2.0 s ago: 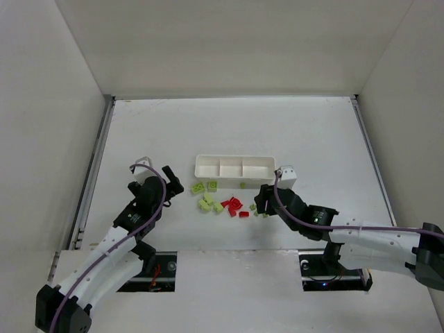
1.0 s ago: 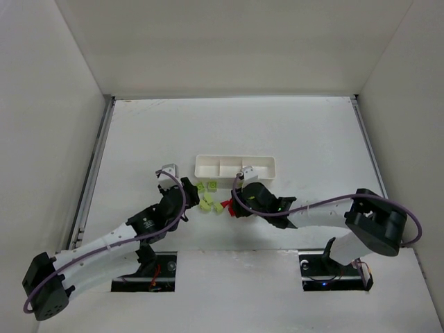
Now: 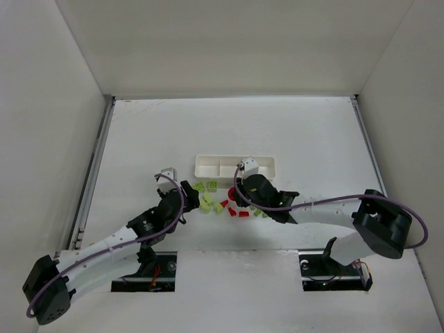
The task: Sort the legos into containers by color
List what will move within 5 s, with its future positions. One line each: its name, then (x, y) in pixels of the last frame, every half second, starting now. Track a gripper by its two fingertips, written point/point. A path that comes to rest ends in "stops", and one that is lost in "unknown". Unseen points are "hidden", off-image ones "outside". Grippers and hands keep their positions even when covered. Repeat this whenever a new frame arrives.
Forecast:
red round lego: (234, 194) (217, 172) (209, 165) (207, 170) (207, 171) (207, 171) (207, 171) hidden hidden hidden hidden
large lime green lego: (204, 205) (204, 205) (204, 205) hidden hidden (201, 203) (197, 190) (213, 177) (229, 165) (237, 168) (237, 167)
large lime green lego: (218, 207) (218, 207) (218, 207) (218, 207) (218, 207) (217, 207) (216, 207) (227, 200) (238, 191) (252, 177) (236, 171)
robot's left gripper: (184, 193)/(196, 191) (185, 199)/(198, 196) (192, 206)/(206, 203) (196, 206)/(209, 203) (200, 202)/(208, 200) (193, 203)/(200, 201) (186, 190)/(193, 188) (190, 174)/(197, 173) (209, 161)/(216, 160) (225, 154)/(233, 154) (218, 157)/(228, 156)
robot's right gripper: (233, 193)/(236, 191) (208, 163)/(212, 162) (206, 160)/(213, 158) (213, 166)/(218, 164) (220, 190)/(229, 186) (216, 208)/(226, 201) (215, 211)/(222, 206) (216, 207)/(219, 205) (227, 198)/(231, 196) (248, 187)/(252, 186) (247, 174)/(251, 173)

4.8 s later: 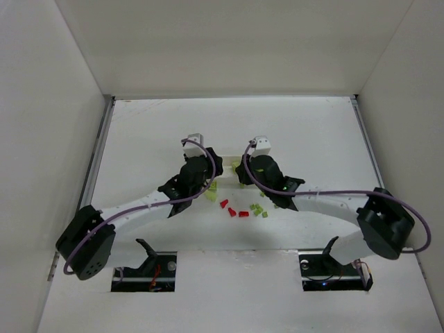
large lime green lego: (212, 185) (212, 185) (212, 185) (212, 185) hidden hidden (215, 187) (215, 187) (215, 187) hidden (220, 176)
large lime green lego: (211, 196) (211, 196) (211, 196) (211, 196) (210, 194) (211, 191) (223, 171) hidden hidden hidden hidden
large lime green lego: (239, 171) (230, 172) hidden hidden hidden hidden (226, 173) stops
robot's left gripper: (209, 160)/(220, 158) (186, 188)/(198, 185) (186, 190)/(196, 186) (192, 186)/(196, 185) (188, 186)/(191, 185) (186, 192)/(197, 188) (191, 190)/(203, 186) (195, 188)/(204, 185) (198, 184)/(201, 183) (189, 188)/(192, 186) (181, 187)/(184, 186)
robot's right gripper: (238, 168)/(242, 167) (226, 164)/(235, 163) (225, 172)/(232, 170) (214, 195)/(225, 190) (207, 200)/(217, 193) (209, 197)/(213, 194) (223, 176)/(227, 174) (225, 169)/(235, 166) (218, 190)/(229, 186) (212, 191)/(224, 187) (212, 191)/(219, 188)

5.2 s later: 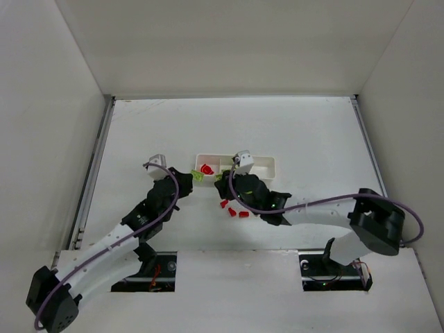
small red wedge lego: (224, 203) (224, 203) (224, 203) (224, 203) (224, 203) hidden hidden hidden hidden hidden (209, 166)
large lime green lego: (197, 176) (220, 164) (229, 162) stops
large lime green lego: (220, 176) (246, 170) (246, 171) (237, 169) hidden (233, 170) stops
robot's left gripper: (188, 176)/(190, 175) (214, 158)/(217, 158) (218, 154)/(226, 154) (205, 162)/(215, 161) (212, 197)/(226, 199) (214, 201)/(228, 203) (220, 199)/(225, 200) (210, 178)/(215, 178) (202, 163)/(208, 162) (199, 161)/(211, 159) (187, 190)/(198, 188)
robot's right gripper: (216, 182)/(223, 179) (243, 175)/(250, 174) (245, 175)/(252, 174) (234, 167)/(241, 166) (229, 163)/(242, 162) (238, 162)/(252, 162) (246, 188)/(253, 187) (240, 214)/(252, 211) (238, 216)/(249, 213) (241, 210)/(248, 209) (220, 165)/(226, 164)

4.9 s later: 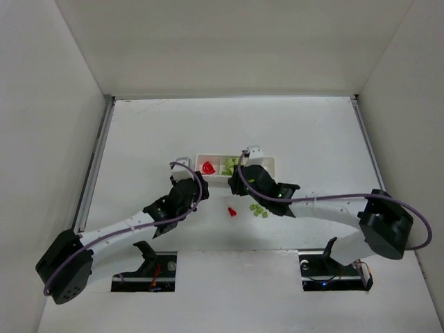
small red wedge lego: (232, 212) (232, 212) (232, 212) hidden hidden hidden hidden hidden hidden (203, 170) (203, 170)
robot's left gripper: (194, 183)/(206, 182) (189, 200)/(202, 199) (209, 210)/(222, 212) (227, 212)/(240, 213) (232, 210)/(237, 210) (219, 176)/(224, 176) (203, 158)/(208, 157) (203, 156)/(213, 155) (224, 193)/(234, 195) (237, 204)/(249, 208) (243, 204)/(255, 208)
robot's right gripper: (230, 180)/(237, 179) (211, 163)/(217, 162) (219, 160)/(230, 159) (240, 171)/(250, 170) (248, 175)/(258, 174) (254, 178)/(263, 177) (263, 190)/(271, 190) (259, 197)/(270, 197) (258, 193)/(264, 193) (262, 183)/(264, 184) (258, 165)/(269, 166)

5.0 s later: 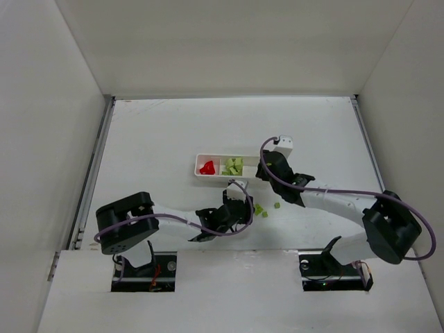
tiny green lego: (277, 205) (277, 205) hidden hidden hidden hidden hidden hidden hidden hidden (266, 174)
robot's left gripper: (242, 204)/(254, 208) (247, 206)/(256, 209) (249, 206)/(254, 207) (249, 203)/(255, 205) (241, 195)/(245, 196) (246, 163)/(251, 164) (246, 165)/(255, 166) (232, 187)/(242, 189) (234, 192)/(244, 194) (237, 188)/(246, 190) (239, 183)/(243, 183)
robot's right gripper: (259, 165)/(267, 166) (272, 179)/(280, 182) (274, 194)/(282, 197) (274, 202)/(282, 204) (273, 202)/(282, 204) (273, 202)/(280, 204) (274, 202)/(278, 203) (271, 189)/(273, 189) (260, 165)/(271, 167) (264, 185)/(272, 186) (265, 201)/(271, 202)

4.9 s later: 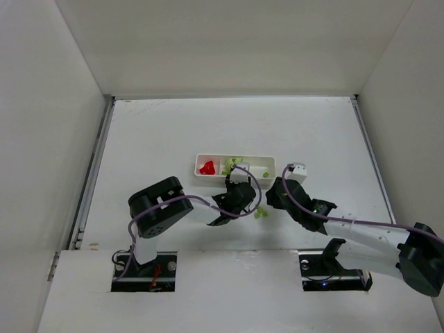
robot's left gripper: (238, 184)/(246, 185) (242, 188)/(245, 189) (240, 177)/(243, 178) (237, 169)/(241, 169) (241, 167)/(245, 168) (253, 164)/(260, 165) (243, 168)/(252, 168) (244, 198)/(254, 200) (254, 204)/(265, 205) (256, 209)/(267, 209) (258, 209)/(264, 209)
robot's right gripper: (267, 193)/(272, 194) (260, 213)/(268, 213) (254, 218)/(262, 217) (253, 215)/(258, 215) (258, 207)/(260, 207) (272, 191)/(274, 192) (267, 172)/(270, 173) (259, 162)/(268, 163) (275, 177)/(283, 179) (277, 184)/(285, 187) (278, 188)/(285, 190)

